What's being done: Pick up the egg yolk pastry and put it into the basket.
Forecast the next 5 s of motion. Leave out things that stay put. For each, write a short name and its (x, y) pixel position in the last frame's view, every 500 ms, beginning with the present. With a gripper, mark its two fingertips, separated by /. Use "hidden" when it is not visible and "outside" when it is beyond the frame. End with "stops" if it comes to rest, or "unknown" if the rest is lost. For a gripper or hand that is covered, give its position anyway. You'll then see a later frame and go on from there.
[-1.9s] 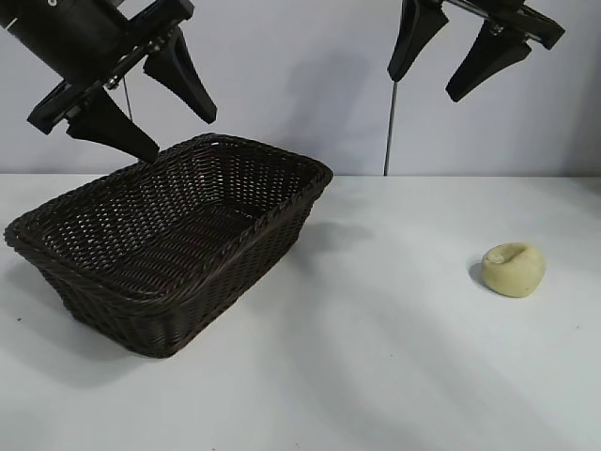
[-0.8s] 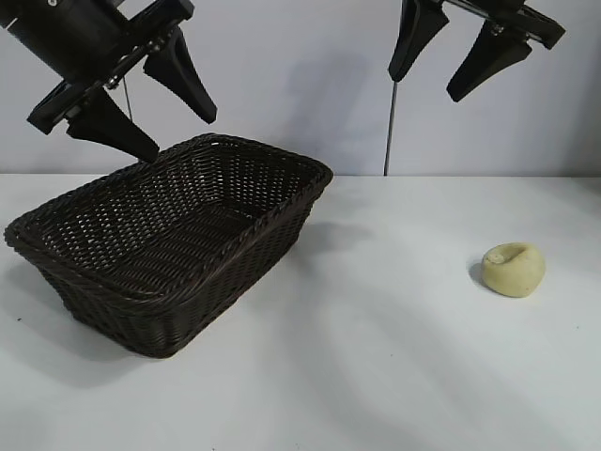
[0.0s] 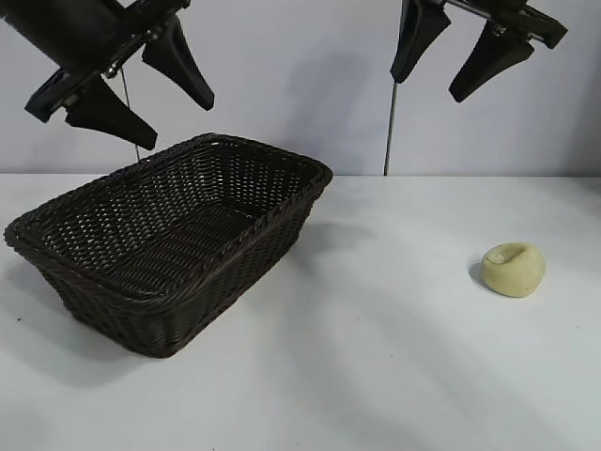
dark wicker basket: (169, 241) (169, 241) (169, 241) (169, 241) (169, 241) (169, 241) (169, 241) (181, 243) (212, 200) (243, 201) (255, 229)
robot's left gripper: (165, 115)/(208, 85) (69, 136)/(127, 108) (9, 258)/(75, 220) (60, 298)/(114, 254) (38, 302)/(90, 259) (64, 326)/(110, 285) (80, 331)/(96, 317) (70, 304)/(80, 296) (96, 228)/(107, 222) (139, 227)/(148, 224) (150, 249)/(159, 247)

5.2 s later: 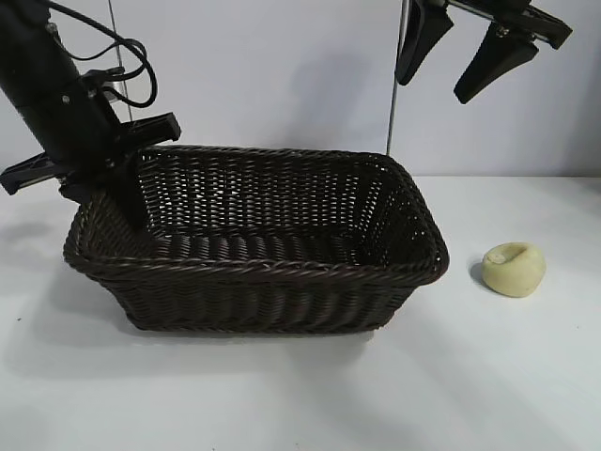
dark wicker basket: (256, 239) (266, 254) stops
robot's left gripper: (157, 252)/(165, 249) (161, 262)/(177, 257) (131, 265)/(176, 254) (109, 186)/(158, 173) (110, 132)/(161, 107) (142, 109)/(189, 78) (168, 131)/(213, 98) (172, 141)/(217, 109) stops
robot's right gripper: (403, 98)/(443, 111) (403, 98)/(442, 111) (403, 98)/(442, 111) (403, 98)/(442, 111) (403, 98)/(442, 111) (404, 98)/(443, 111) (404, 98)/(443, 111) (416, 105)/(456, 115) (487, 121)/(531, 123) (514, 118)/(558, 123) (507, 223)/(552, 228)

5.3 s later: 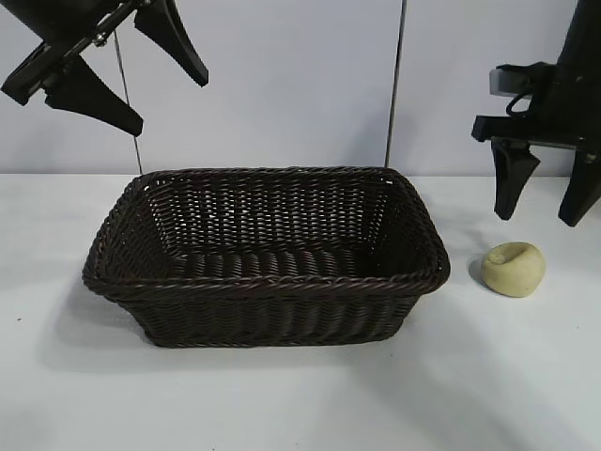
yellow egg yolk pastry: (513, 270) (513, 270) (514, 268) (519, 248) (533, 173) (507, 110) (414, 122) (352, 201) (300, 267) stops
robot's right gripper: (498, 247)/(541, 252) (496, 282)/(539, 287) (507, 285)/(525, 287) (514, 234)/(532, 236) (532, 138)/(550, 141) (458, 123)/(475, 128) (329, 162)/(345, 166) (287, 253)/(304, 254) (274, 250)/(318, 254) (353, 176)/(398, 184) (407, 137)/(453, 147)

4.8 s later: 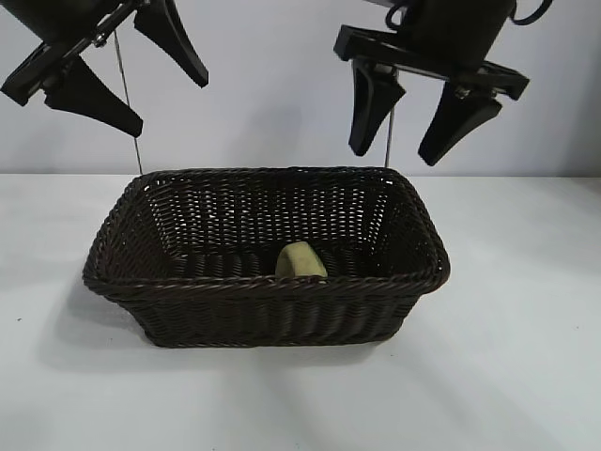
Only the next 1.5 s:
robot's right gripper: (395, 147)/(441, 156) (409, 130)/(454, 142) stops

